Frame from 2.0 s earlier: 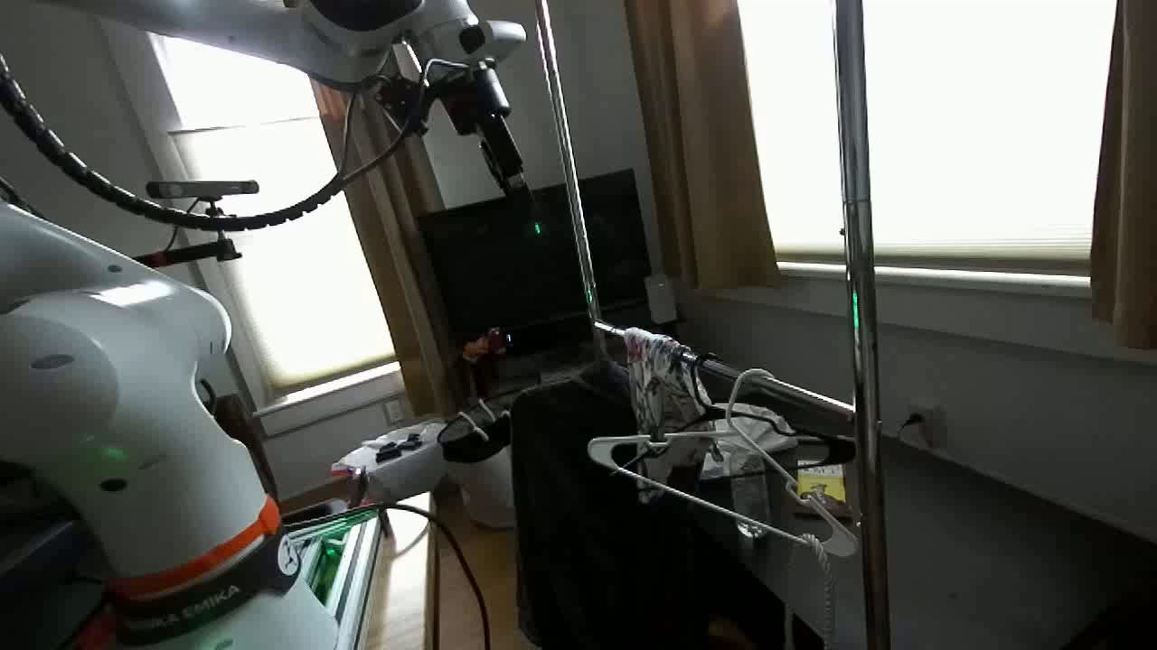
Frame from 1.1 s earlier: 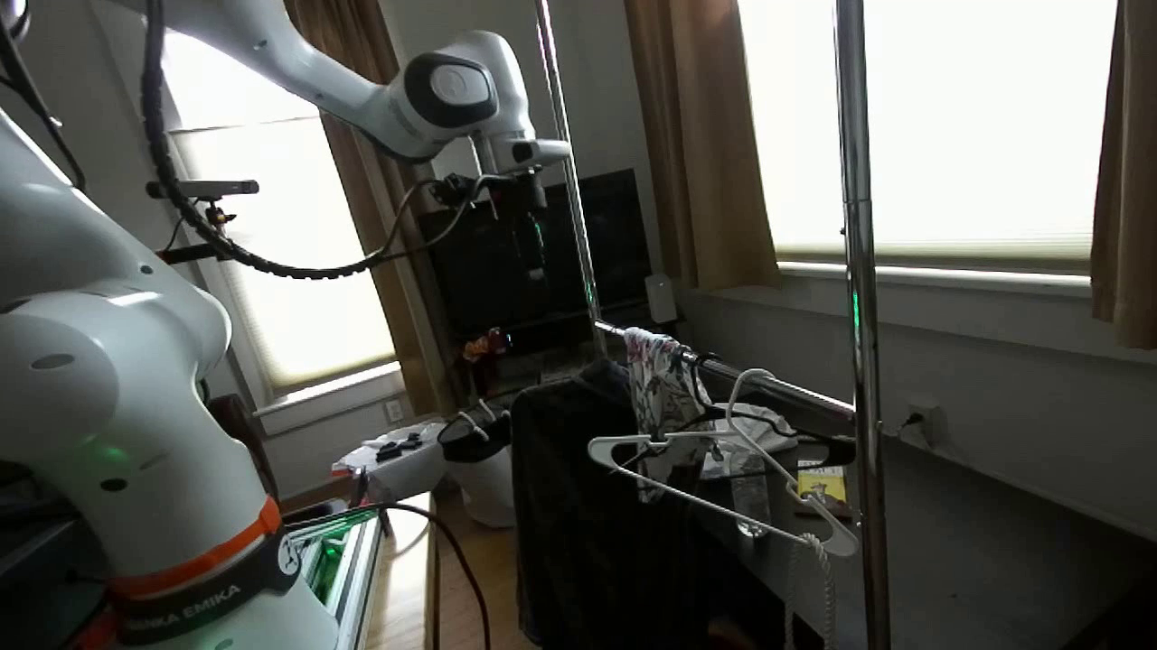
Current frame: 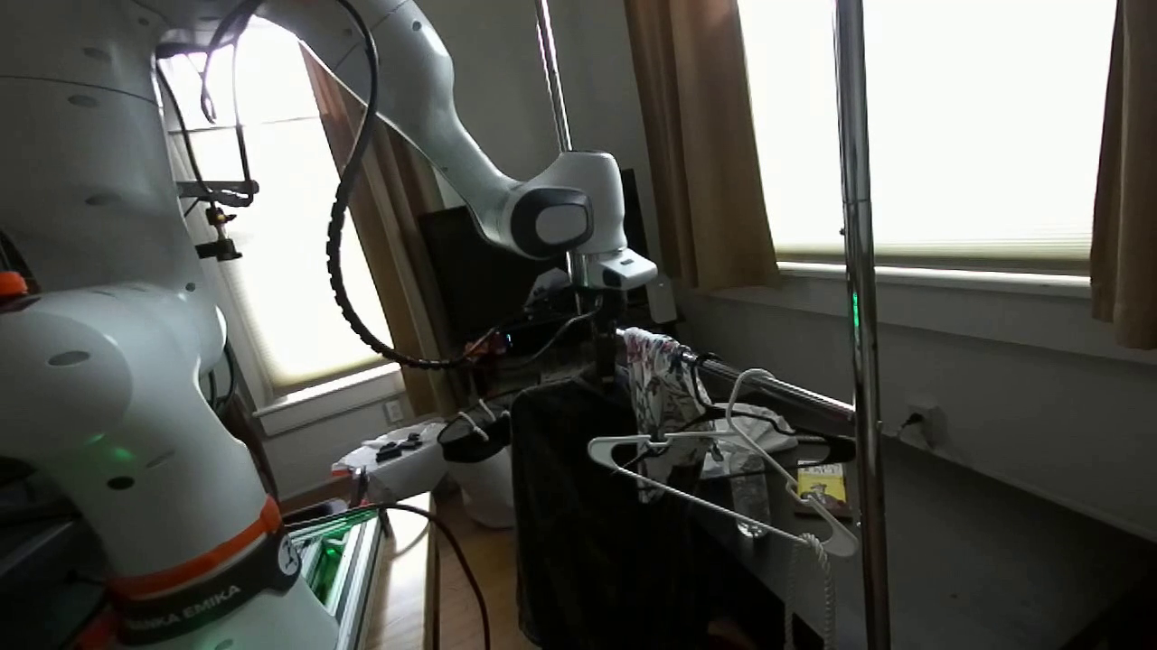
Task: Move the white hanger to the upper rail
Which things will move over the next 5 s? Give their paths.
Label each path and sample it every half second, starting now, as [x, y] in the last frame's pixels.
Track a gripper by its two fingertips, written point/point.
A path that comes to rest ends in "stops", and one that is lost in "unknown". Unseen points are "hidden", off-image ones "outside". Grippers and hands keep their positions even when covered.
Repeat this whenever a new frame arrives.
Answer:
white plastic hanger: [725, 466] [725, 466] [725, 466] [725, 466] [728, 457] [739, 445] [747, 438] [755, 432] [745, 441] [726, 455] [718, 461]
white twisted rope: [810, 603] [810, 603] [810, 603] [810, 603] [802, 588] [817, 573] [828, 565] [838, 558] [836, 564] [824, 564] [813, 558]
gripper: [608, 390]/[607, 366] [633, 447]/[638, 413] [617, 473]/[629, 442] [603, 465]/[609, 450] [614, 453]/[615, 451] [630, 445]/[630, 443] [604, 463]/[604, 460] [628, 453]/[627, 450] [630, 488]/[629, 485] [618, 512]/[616, 509] [627, 538]/[624, 536]

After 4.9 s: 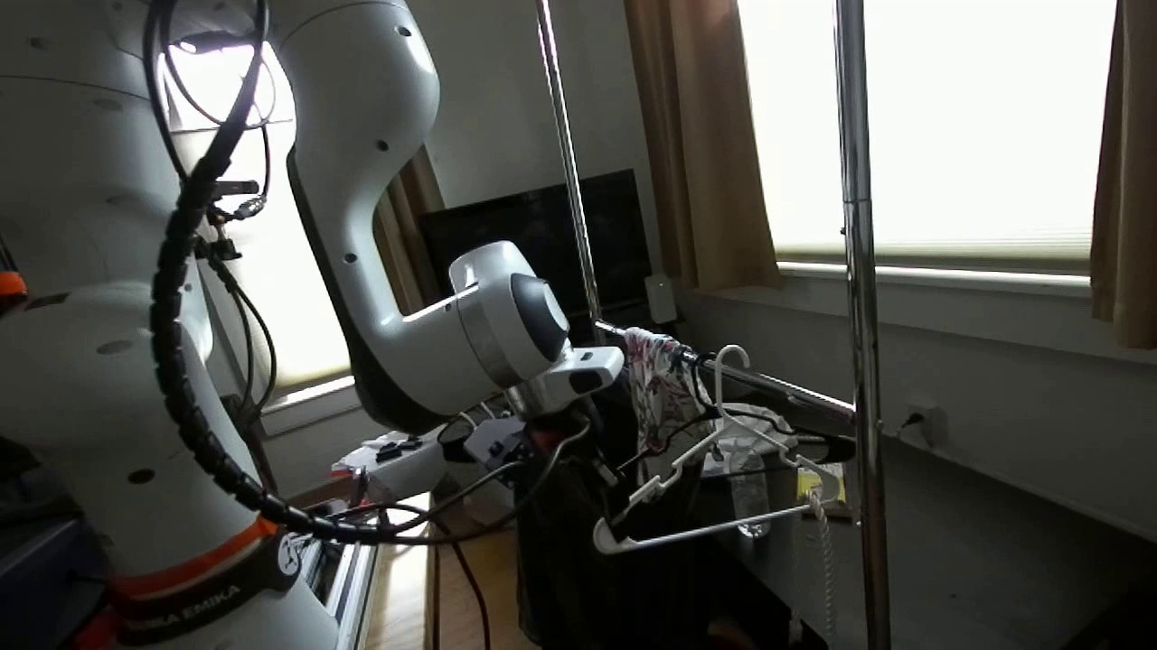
white plastic hanger: [721, 462] [696, 447] [609, 376] [616, 351] [636, 322] [650, 272] [639, 209] [609, 139] [579, 69] hidden hidden
white twisted rope: [813, 560] [800, 539] [680, 421] [711, 426] [743, 412] [749, 373] [730, 321] [698, 261] [666, 202] [656, 164] [653, 133]
gripper: [624, 531]/[621, 529] [633, 540]/[628, 540] [563, 485]/[557, 485] [514, 480]/[509, 477] [536, 445]/[532, 442] [548, 381]/[544, 378] [557, 348]/[554, 346] [532, 276]/[529, 276] [469, 152]/[467, 155] [482, 115]/[480, 118] [525, 9]/[522, 15]

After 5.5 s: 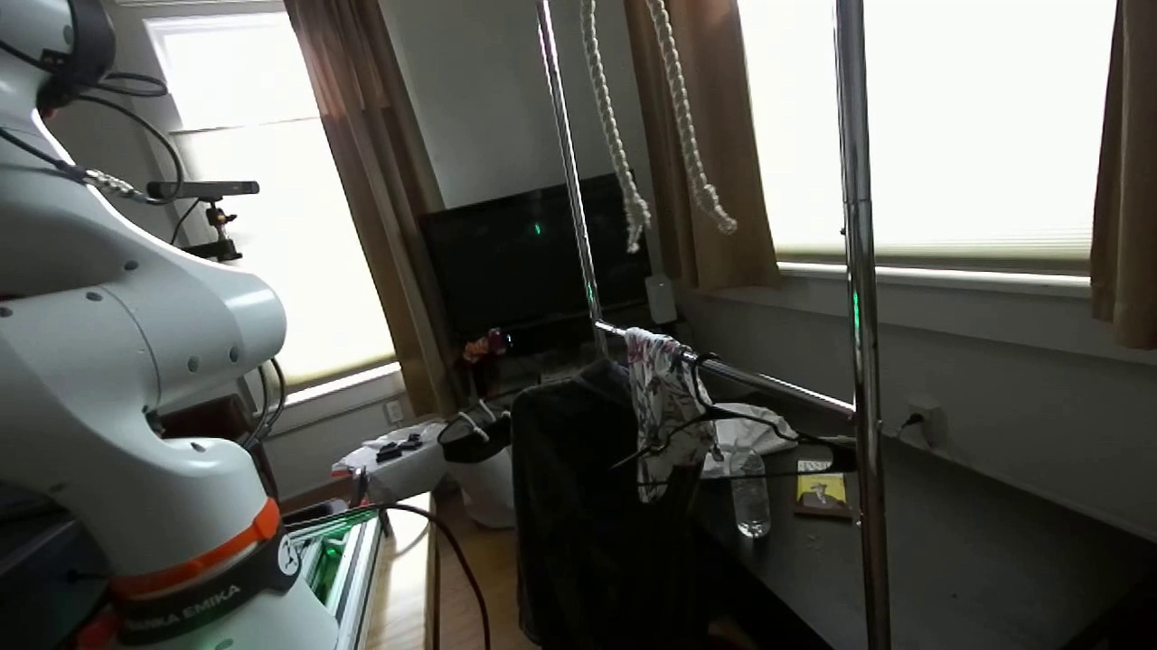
white plastic hanger: hidden hidden hidden [687, 2] [684, 3] [692, 59] [702, 94] [686, 181] [687, 188] [671, 92] [651, 5]
white twisted rope: [651, 105] [658, 57] [611, 42] [665, 96] [682, 123] [680, 213] [711, 254] [671, 340] [696, 344] [675, 247] [656, 162]
gripper: outside outside outside outside outside/[633, 5] [650, 79]/[644, 84] [656, 131]/[651, 135] [616, 245]/[611, 247] [615, 249]/[610, 250] [607, 159]/[603, 161] [580, 64]/[576, 67]

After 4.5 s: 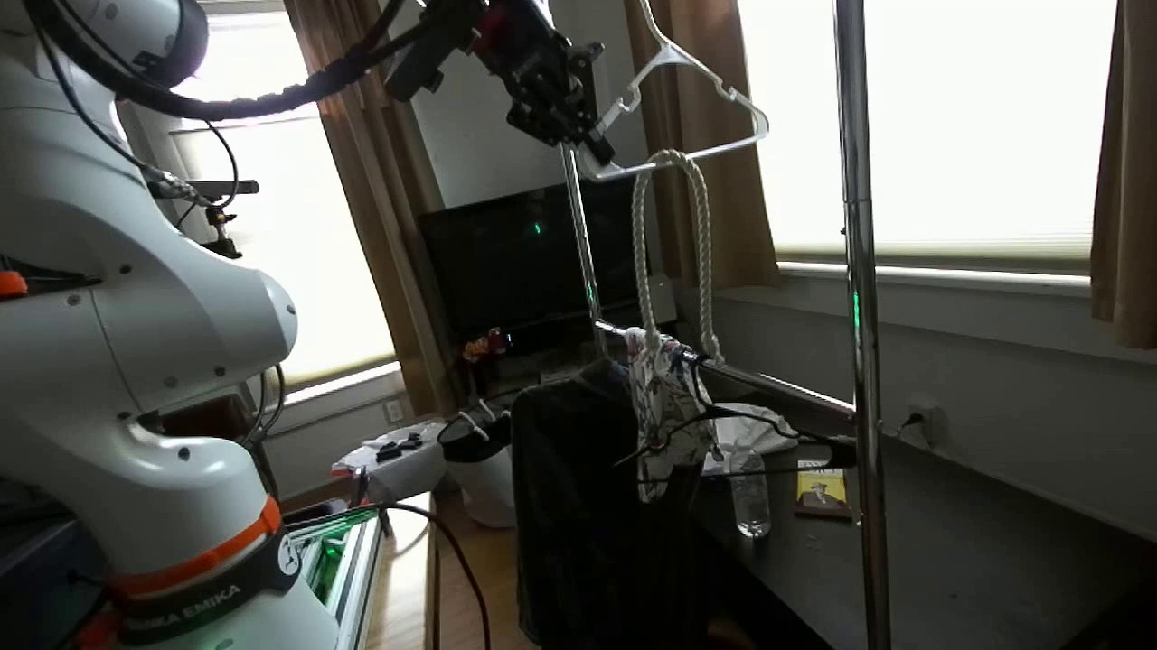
white plastic hanger: [673, 97] [652, 11] hidden hidden hidden hidden hidden hidden hidden hidden hidden
white twisted rope: [676, 253] [657, 168] [645, 128] [635, 84] [637, 72] [662, 63] [666, 60] [674, 67] [689, 79] [680, 90] [672, 83]
gripper: [609, 167]/[604, 170] [581, 67]/[577, 71] [578, 48]/[575, 52] outside outside outside outside outside outside outside outside

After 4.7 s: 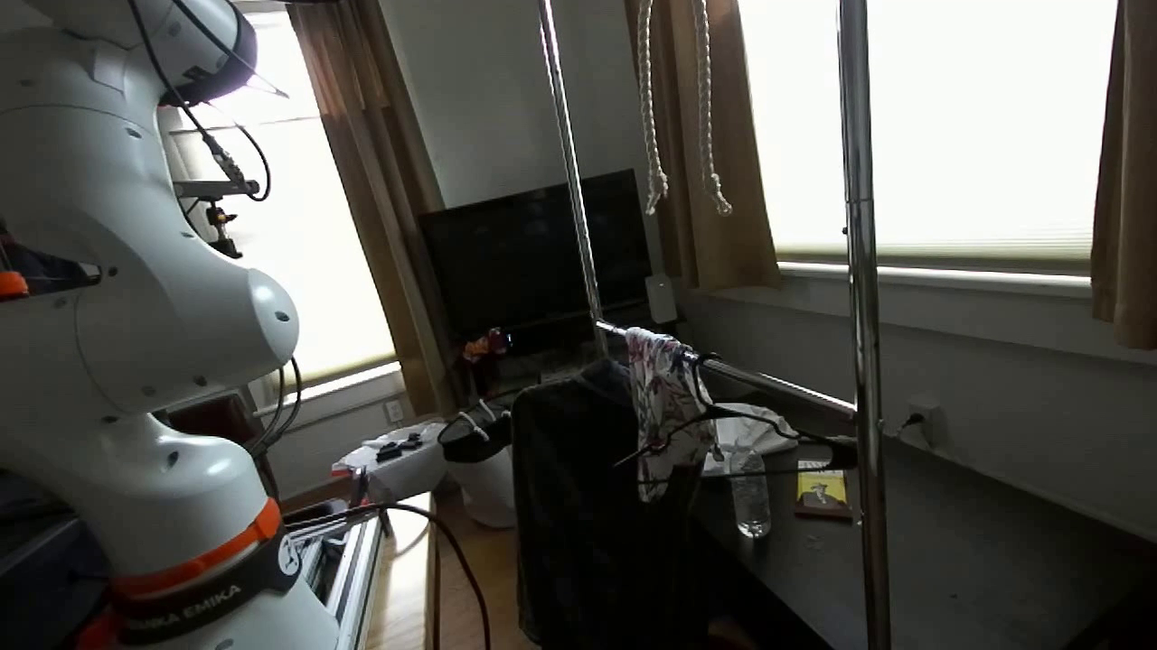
white twisted rope: [678, 94] [667, 74] [671, 67] [674, 78] [670, 84] [675, 88] [668, 85] [664, 82] [666, 79] [667, 76] [678, 85]

